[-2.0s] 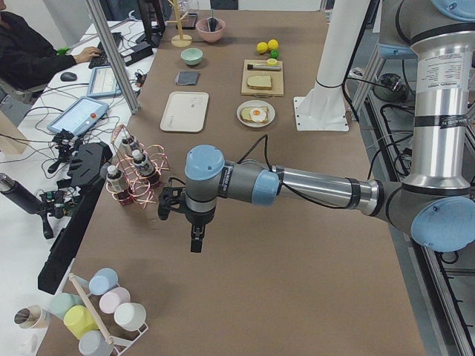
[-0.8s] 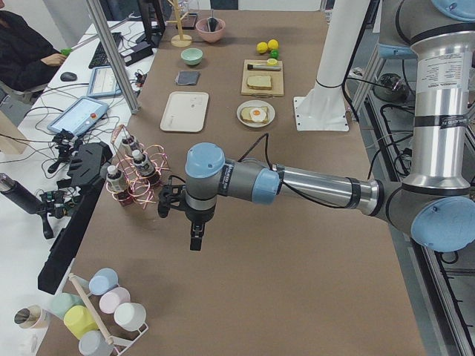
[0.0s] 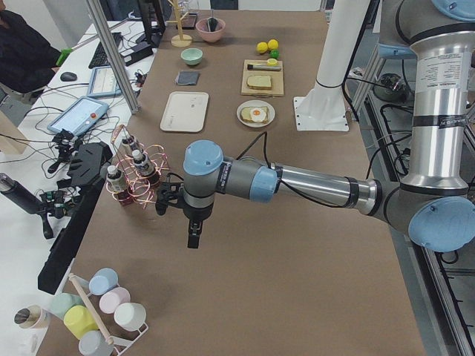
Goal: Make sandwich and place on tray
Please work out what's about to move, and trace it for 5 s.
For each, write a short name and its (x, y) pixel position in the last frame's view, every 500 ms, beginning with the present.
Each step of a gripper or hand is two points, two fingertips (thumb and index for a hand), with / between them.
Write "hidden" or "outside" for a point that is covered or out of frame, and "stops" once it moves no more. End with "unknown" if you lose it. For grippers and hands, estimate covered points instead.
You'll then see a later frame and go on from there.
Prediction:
robot's left gripper: (193, 246)/(197, 220) (192, 245)/(197, 219) (192, 245)/(196, 219) (191, 243)/(195, 217) (190, 242)/(195, 216) (191, 235)/(196, 210) (189, 232)/(194, 206) (189, 217)/(195, 193) (194, 186)/(199, 165) (198, 163)/(201, 143) (202, 142)/(203, 123)
robot's right gripper: outside outside outside outside outside outside outside outside (225, 1)/outside (225, 11)/(224, 6) (225, 17)/(225, 12)

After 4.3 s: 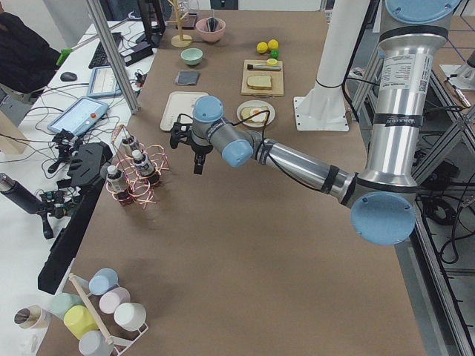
robot's left gripper: (198, 171)/(201, 151) (200, 149)/(202, 130) (205, 137)/(205, 119) (205, 135)/(205, 117) (205, 134)/(205, 117) (205, 134)/(205, 117) (205, 134)/(205, 117) (205, 135)/(205, 118) stops
robot's right gripper: (224, 6)/(223, 2) (226, 15)/(225, 10) (225, 28)/(226, 23) (233, 51)/(234, 47) (242, 65)/(244, 60) (253, 71)/(253, 66) (259, 76)/(259, 71) (262, 79)/(262, 76) (261, 79)/(261, 78) stops

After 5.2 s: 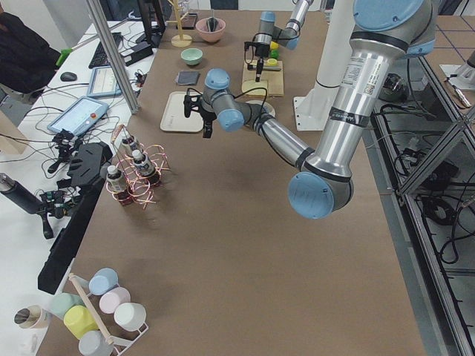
plain bread slice: (255, 87) (255, 95) (255, 103) (255, 109) stops
person's hand: outside outside outside outside outside outside outside outside (55, 64)/(59, 67) (59, 66)/(65, 69) (64, 68)/(71, 72)
robot's left gripper: (205, 137)/(205, 122) (205, 138)/(205, 122) (205, 140)/(205, 124) (204, 140)/(204, 124) (204, 136)/(204, 119) (217, 127)/(216, 110) (233, 123)/(233, 110) (246, 124)/(246, 113) (248, 128)/(248, 118) (249, 131)/(249, 123) (255, 130)/(255, 123)
robot's right gripper: (257, 82)/(257, 82) (259, 92)/(259, 92) (257, 100)/(257, 100) (256, 102)/(255, 103) (251, 92)/(250, 94) (242, 79)/(243, 80) (230, 66)/(233, 66) (228, 63)/(232, 63) stops

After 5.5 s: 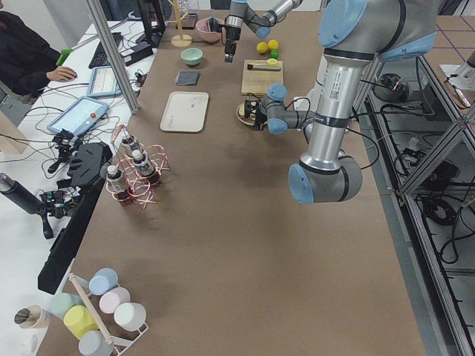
plain bread slice: (254, 111) (234, 105) (214, 100) (194, 95) (188, 99) (184, 102) (181, 105) stops
round white plate: (255, 113) (235, 107) (216, 102) (197, 97) (192, 100) (187, 104) (185, 107) stops
bread slice with fried egg: (255, 113) (235, 108) (215, 103) (196, 98) (190, 102) (186, 105) (183, 108) stops
person's hand: (69, 70)/(77, 74) (69, 70)/(77, 74) (69, 70)/(77, 74) (69, 70)/(76, 74) (69, 70)/(77, 74) (69, 70)/(77, 74) (69, 70)/(77, 74) (69, 70)/(77, 74) (69, 70)/(76, 74) (79, 59)/(87, 62) (89, 48)/(97, 51)
robot's left gripper: (255, 126)/(255, 125) (251, 119)/(251, 118) (230, 111)/(230, 111) (210, 109)/(209, 109) (195, 114)/(195, 114) (194, 117)/(194, 116) (195, 117)/(195, 117) (194, 119)/(193, 118) (193, 124)/(187, 112) (195, 125)/(188, 111) (202, 137)/(197, 119)
robot's right gripper: (227, 62)/(230, 62) (227, 62)/(230, 62) (227, 57)/(231, 57) (227, 52)/(231, 52) (227, 52)/(230, 52) (226, 52)/(230, 52) (226, 52)/(230, 52) (226, 52)/(230, 52) (226, 52)/(229, 52) (223, 45)/(227, 46) (223, 34)/(226, 34)

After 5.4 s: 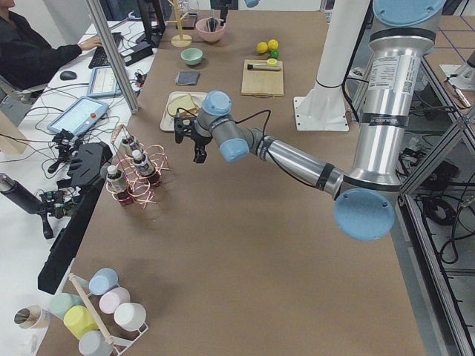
person's hand: (97, 39)/(105, 42) (87, 40)/(94, 42) (77, 41)/(84, 43) (71, 48)/(79, 51) (70, 61)/(77, 64) (69, 69)/(76, 73) stops
robot's left gripper: (196, 161)/(194, 141) (194, 204)/(196, 182) (201, 241)/(206, 215) (209, 247)/(212, 220) (210, 251)/(212, 223) (207, 250)/(210, 222) (202, 248)/(206, 221) (199, 248)/(203, 220) (198, 248)/(202, 220) (201, 250)/(204, 222) (203, 252)/(206, 224)
robot's right gripper: (223, 25)/(225, 22) (227, 4)/outside outside stops

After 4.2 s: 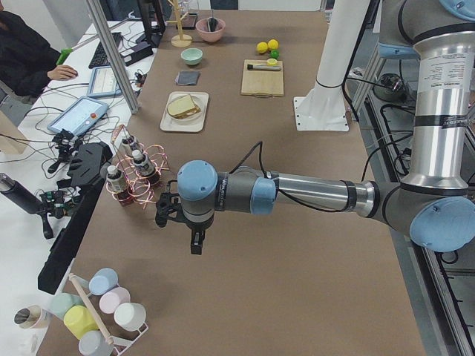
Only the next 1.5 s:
person's hand: (70, 69)/(78, 73) (69, 69)/(77, 73) (64, 64)/(72, 69) (54, 53)/(64, 62)

